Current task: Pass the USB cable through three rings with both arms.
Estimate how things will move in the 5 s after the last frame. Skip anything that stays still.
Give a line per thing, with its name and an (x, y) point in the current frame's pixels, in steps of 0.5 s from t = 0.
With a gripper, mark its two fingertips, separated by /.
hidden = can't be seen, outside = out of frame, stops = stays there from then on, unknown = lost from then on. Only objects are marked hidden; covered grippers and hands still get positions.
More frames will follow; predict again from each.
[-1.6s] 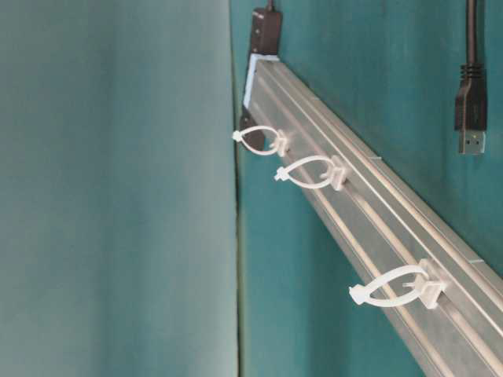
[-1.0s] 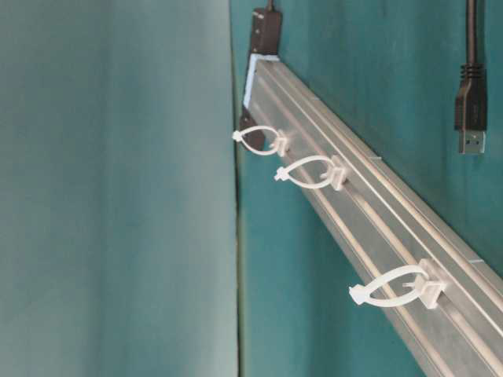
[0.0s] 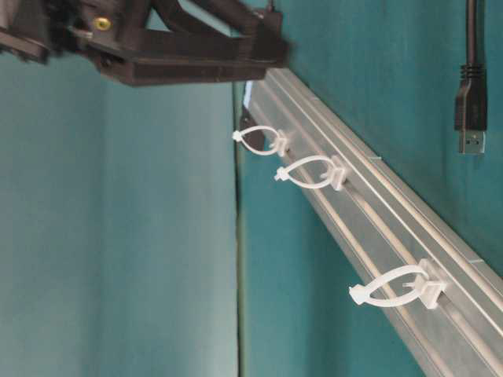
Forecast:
black USB cable: (471, 82) (471, 82) (471, 82) (471, 82) (476, 82) (460, 80) (287, 70) (132, 46) (106, 31) (136, 40) (201, 56)
left gripper: (289, 53)/(265, 72) (370, 45)/(328, 69) (450, 36)/(392, 65) (501, 27)/(443, 56) (501, 25)/(474, 44) (476, 27)/(464, 37) (310, 20)/(292, 30) (150, 2)/(137, 9) (117, 2)/(105, 5) (142, 20)/(131, 29) (211, 59)/(202, 67)

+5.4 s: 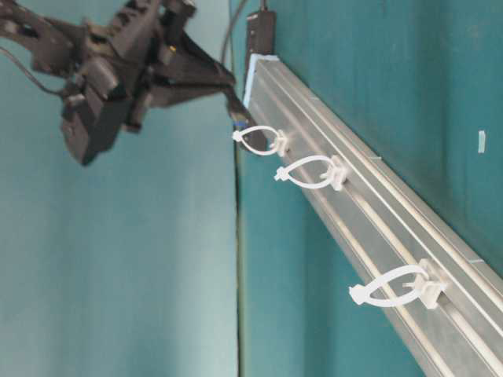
black USB cable: (224, 67) (244, 77) (255, 88) (256, 92) (256, 94) (256, 94) (256, 94) (256, 94) (256, 95) (257, 96) (262, 98)
left gripper: (235, 80)/(227, 88) (255, 98)/(246, 106) (263, 119)/(253, 129) (265, 124)/(254, 133) (265, 125)/(254, 134) (265, 125)/(254, 135) (265, 125)/(254, 135) (266, 126)/(255, 136) (266, 126)/(255, 137) (266, 127)/(255, 137) (271, 123)/(256, 136)
right gripper: outside outside outside (4, 354)/(4, 368) (108, 278)/(116, 293) (181, 220)/(187, 234) (222, 183)/(219, 195) (264, 146)/(251, 155) (273, 148)/(259, 154) (275, 157)/(261, 160) (278, 162)/(265, 164)

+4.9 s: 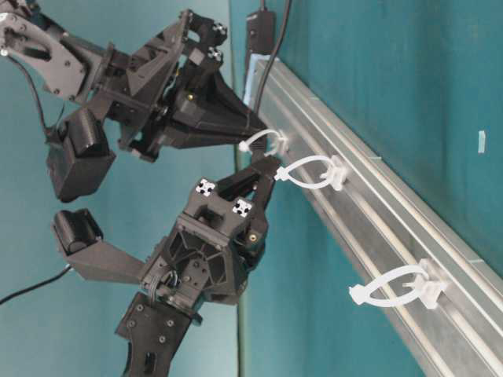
black USB cable: (259, 97) (273, 101) (271, 101) (269, 102) (266, 106) (264, 110) (265, 110) (270, 98) (272, 93) (269, 93) (267, 90)
left gripper: (268, 127)/(256, 137) (281, 105)/(253, 131) (263, 119)/(232, 139) (245, 132)/(212, 147) (264, 142)/(230, 156) (262, 153)/(246, 160) (264, 151)/(250, 157) (283, 137)/(271, 146) (300, 130)/(290, 140) (304, 127)/(295, 138) (299, 122)/(291, 133)
right gripper: (276, 159)/(263, 161) (286, 174)/(272, 177) (270, 170)/(256, 173) (255, 166)/(240, 170) (253, 173)/(238, 177) (258, 181)/(242, 185) (258, 196)/(255, 216) (185, 298)/(201, 313) outside outside outside

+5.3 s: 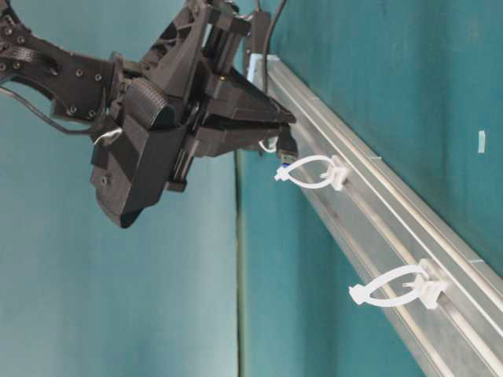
black USB cable: (266, 88) (270, 96) (273, 106) (274, 120) (274, 126) (275, 128) (275, 128) (275, 128) (275, 129) (276, 132) (279, 140)
left gripper: (296, 119)/(288, 131) (310, 125)/(301, 136) (319, 137)/(310, 149) (318, 148)/(307, 160) (310, 157)/(298, 169) (310, 162)/(298, 173) (310, 162)/(298, 173) (310, 161)/(298, 172) (311, 159)/(299, 171) (309, 143)/(286, 164) (302, 140)/(262, 171)
right gripper: outside outside outside outside (214, 288)/(235, 300) (247, 240)/(259, 256) (296, 200)/(286, 213) (311, 197)/(292, 205) (310, 200)/(293, 208) (318, 208)/(298, 215) (328, 226)/(305, 233)

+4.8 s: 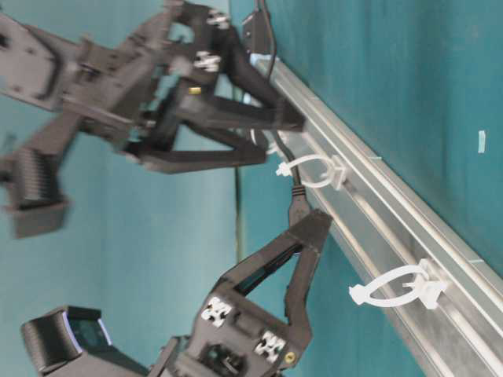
black USB cable: (275, 134) (284, 149) (286, 152) (287, 152) (288, 154) (289, 156) (295, 163) (311, 175) (328, 181) (334, 181) (334, 181)
left gripper: (304, 123)/(266, 156) (300, 164)/(255, 194) (313, 201)/(287, 215) (314, 212)/(297, 220) (330, 213)/(315, 222) (352, 213)/(338, 225) (373, 224)/(358, 237) (389, 249)/(372, 264) (399, 267)/(381, 284) (391, 270)/(373, 287) (392, 269)/(374, 286)
right gripper: (325, 213)/(303, 220) (330, 245)/(307, 252) (332, 252)/(308, 259) (329, 251)/(305, 258) outside outside outside outside outside (352, 371)/(362, 375) (401, 339)/(380, 349)

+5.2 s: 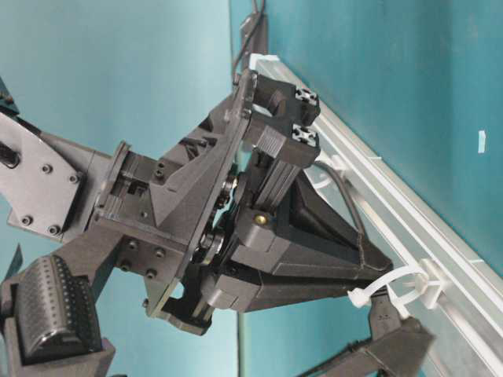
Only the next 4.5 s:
black USB cable: (334, 181) (336, 181) (334, 185) (329, 188) (314, 189) (305, 189) (303, 189) (303, 189) (306, 193) (308, 196)
left gripper: (393, 268)/(374, 285) (396, 266)/(377, 284) (409, 240)/(369, 280) (384, 215)/(329, 267) (315, 177)/(269, 220) (253, 147)/(216, 170) (223, 170)/(199, 185) (199, 204)/(190, 215) (195, 241)/(188, 229) (193, 265)/(186, 238)
right gripper: (424, 325)/(389, 336) (428, 329)/(393, 340) (431, 338)/(397, 348) outside outside outside outside outside outside outside

